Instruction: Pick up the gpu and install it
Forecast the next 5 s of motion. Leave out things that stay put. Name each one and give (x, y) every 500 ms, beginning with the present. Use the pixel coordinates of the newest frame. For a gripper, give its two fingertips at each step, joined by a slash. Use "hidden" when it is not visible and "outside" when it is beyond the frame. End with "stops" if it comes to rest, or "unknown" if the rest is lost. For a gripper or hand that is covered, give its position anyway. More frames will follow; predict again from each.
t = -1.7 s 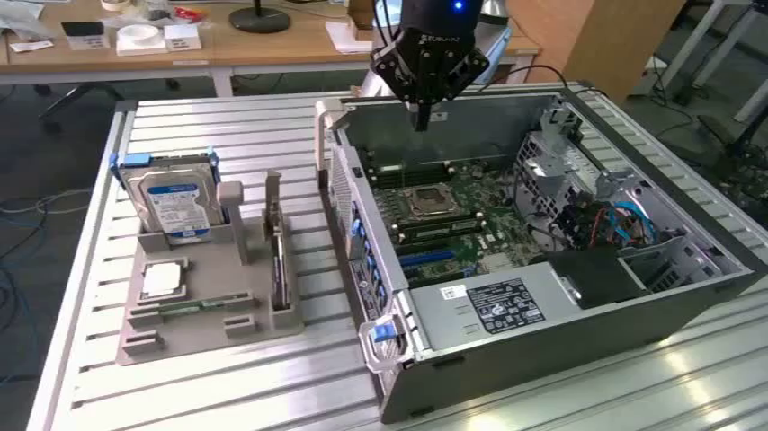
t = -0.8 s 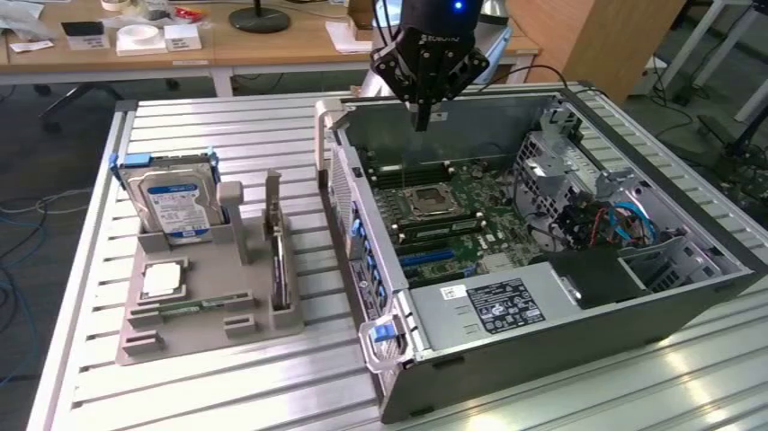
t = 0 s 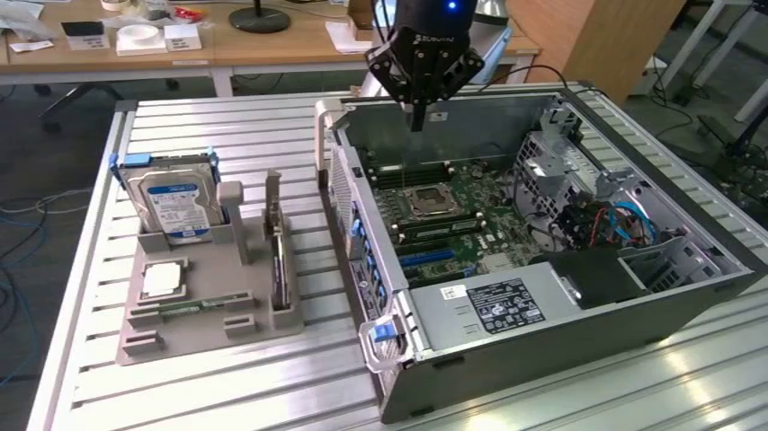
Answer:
gripper: (414, 126)/(414, 126) (409, 127)/(408, 127) (401, 128)/(400, 128) (391, 129)/(390, 129) (382, 129)/(382, 130) (372, 131)/(372, 131) (364, 132)/(364, 132) (354, 133)/(354, 133) (342, 134)/(341, 134) (330, 135)/(330, 135) (319, 136)/(318, 136)

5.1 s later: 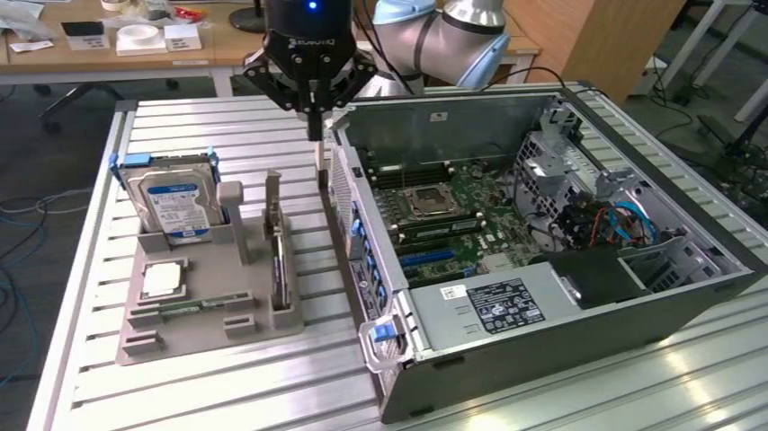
gripper: (317, 136)/(316, 137) (305, 138)/(305, 138) (296, 139)/(295, 139) (288, 139)/(287, 139) (278, 140)/(278, 140) (272, 141)/(271, 141) (268, 142)/(267, 142) (266, 142)/(266, 142) (264, 145)/(264, 145) (264, 151)/(264, 151) (265, 158)/(264, 158)

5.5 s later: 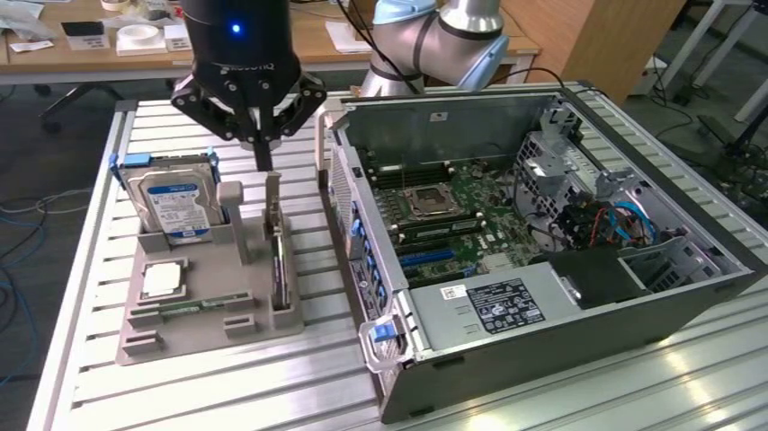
gripper: (265, 165)/(264, 165) (265, 172)/(264, 172) (264, 177)/(264, 177) (261, 179)/(261, 179) (259, 181)/(259, 181) (259, 182)/(258, 182) (259, 182)/(258, 182) (259, 182)/(258, 182) (262, 182)/(254, 183) (274, 181)/(243, 183) (278, 180)/(238, 183)

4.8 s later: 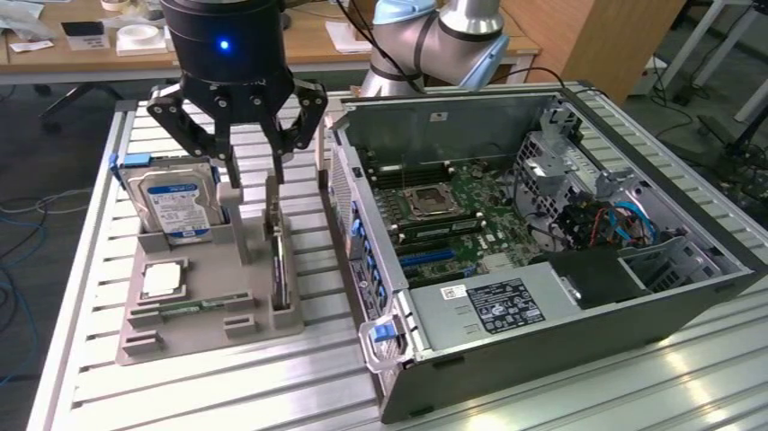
gripper: (278, 180)/(238, 183) (278, 180)/(238, 183) (278, 182)/(238, 185) (279, 188)/(240, 192) (279, 192)/(241, 196) (280, 193)/(241, 196) (280, 193)/(241, 197) stops

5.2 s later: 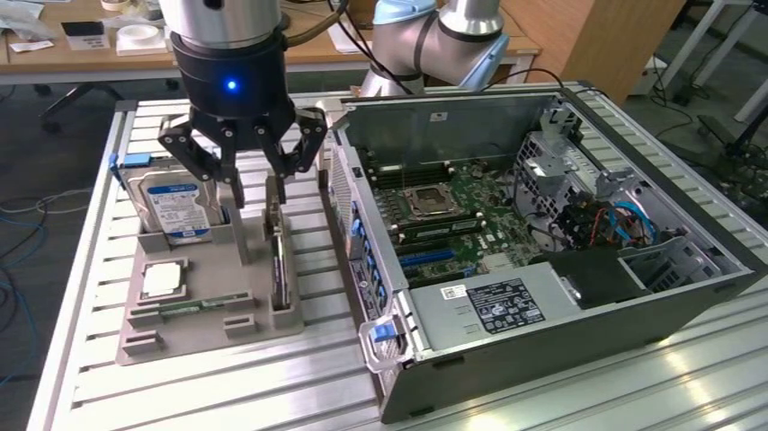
gripper: (280, 199)/(242, 203) (281, 201)/(243, 205) (281, 203)/(243, 207) (281, 204)/(243, 208) (281, 206)/(244, 209) (281, 208)/(244, 211) (281, 209)/(244, 212) (281, 209)/(244, 212) (281, 209)/(244, 212) (282, 211)/(245, 215) (282, 215)/(246, 219)

